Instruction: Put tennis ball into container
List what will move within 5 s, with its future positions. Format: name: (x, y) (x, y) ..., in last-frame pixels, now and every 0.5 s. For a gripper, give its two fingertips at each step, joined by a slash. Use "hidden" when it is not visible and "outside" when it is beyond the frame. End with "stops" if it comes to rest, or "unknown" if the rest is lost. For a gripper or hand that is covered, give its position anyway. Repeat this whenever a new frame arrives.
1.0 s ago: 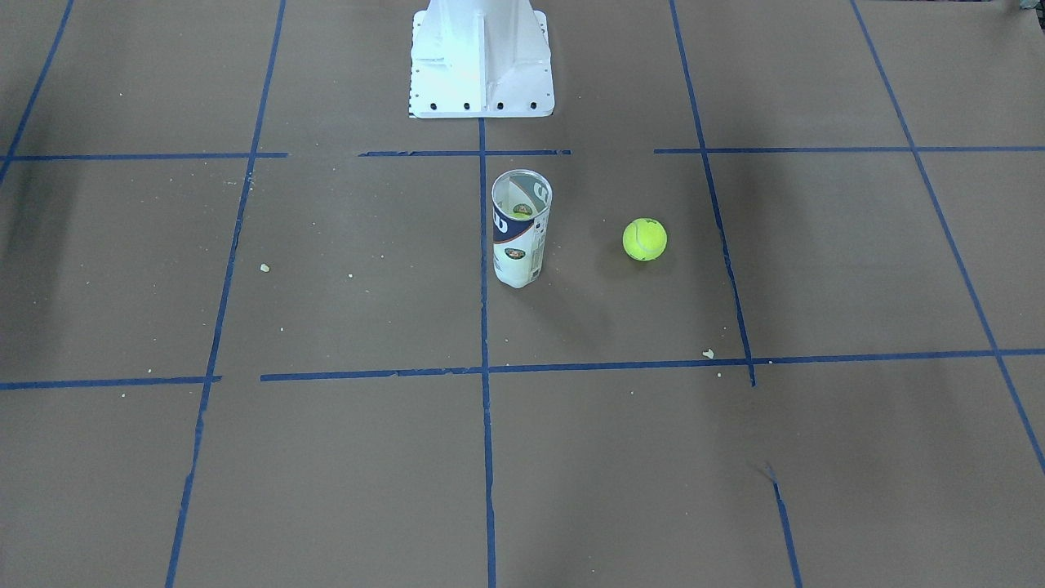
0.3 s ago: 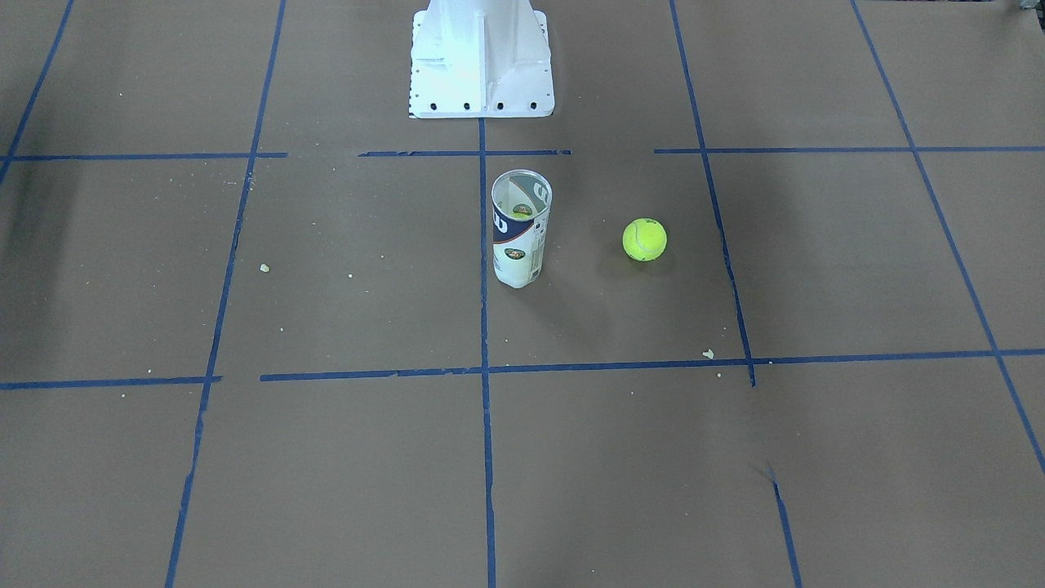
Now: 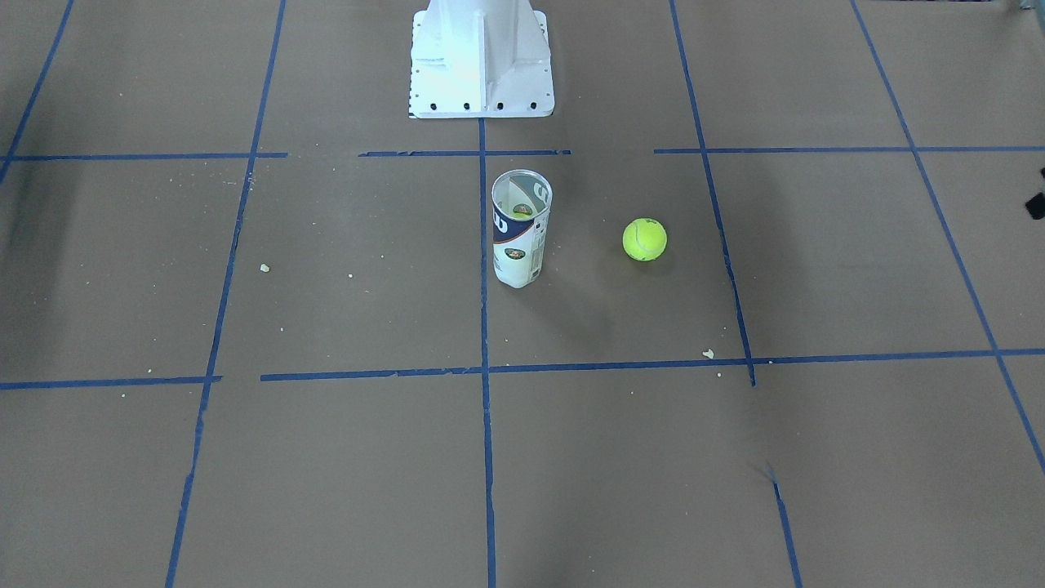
yellow-green tennis ball: (645, 240) (645, 240) (645, 240) (645, 240) (645, 240) (643, 238) (642, 237) (618, 210) (587, 175) (556, 141) (535, 165)
black robot gripper: outside outside (638, 247)/(705, 248) (633, 246)/(696, 247) (628, 245)/(685, 246) (625, 243)/(675, 245) (623, 241)/(665, 244) (597, 214)/(641, 216) (564, 179)/(611, 179) (532, 146)/(582, 145) (510, 171)/(561, 170)

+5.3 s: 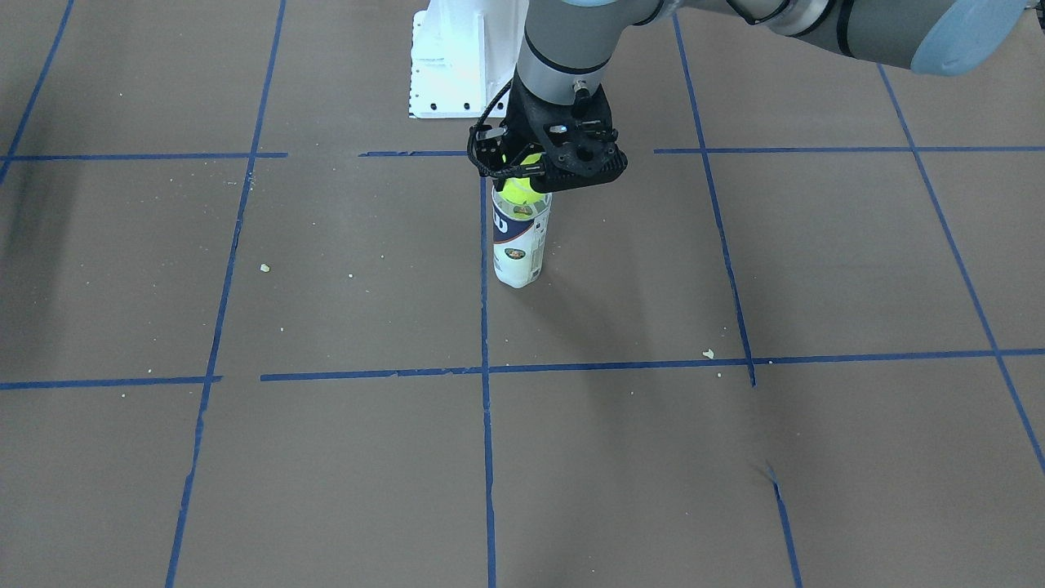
yellow-green tennis ball: (522, 180) (522, 193) (522, 206) stops
black robot gripper: (498, 186)/(549, 185) (495, 180)/(557, 179) (509, 177)/(582, 176) (668, 203)/(753, 207) outside outside outside outside outside outside outside

